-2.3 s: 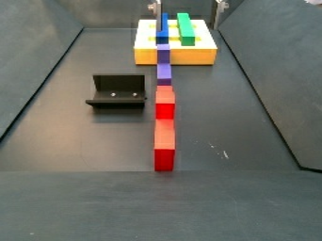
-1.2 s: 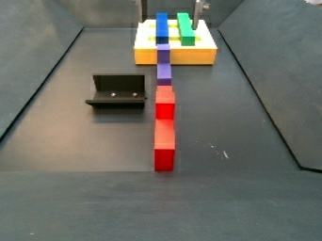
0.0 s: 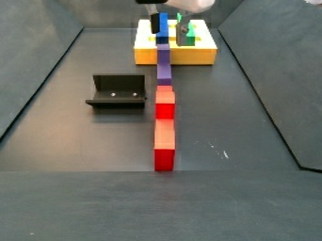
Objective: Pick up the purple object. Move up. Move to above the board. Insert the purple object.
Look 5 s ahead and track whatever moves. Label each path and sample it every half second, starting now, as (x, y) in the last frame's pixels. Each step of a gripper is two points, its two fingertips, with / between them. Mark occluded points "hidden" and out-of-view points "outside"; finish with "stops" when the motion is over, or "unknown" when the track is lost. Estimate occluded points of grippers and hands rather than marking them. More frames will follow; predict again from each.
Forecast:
gripper: (155, 32)/(179, 43) (160, 35)/(175, 47) (157, 41)/(164, 55) (155, 39)/(151, 54) (156, 41)/(148, 56) (157, 46)/(149, 61) (158, 50)/(154, 65) (159, 52)/(158, 67) (161, 48)/(160, 63) (163, 49)/(160, 64) (166, 52)/(165, 59)

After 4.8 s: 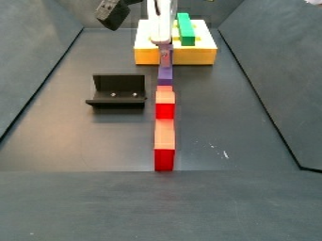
purple three-pronged block: (166, 70) (164, 70) (163, 69) (163, 68) (164, 53) (166, 23) hidden hidden hidden hidden hidden
gripper: (167, 49)/(164, 65) (165, 51)/(163, 57) (165, 50)/(163, 57) (165, 51)/(164, 58) (167, 34)/(166, 40) outside outside outside outside stops

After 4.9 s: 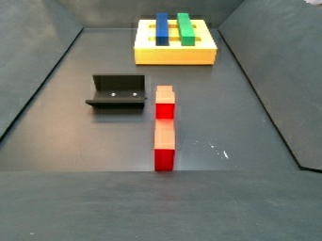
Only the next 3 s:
purple three-pronged block: hidden hidden hidden (168, 2) (173, 5) (174, 8) (173, 16)
gripper: outside outside outside outside outside outside (166, 5)/(178, 5)

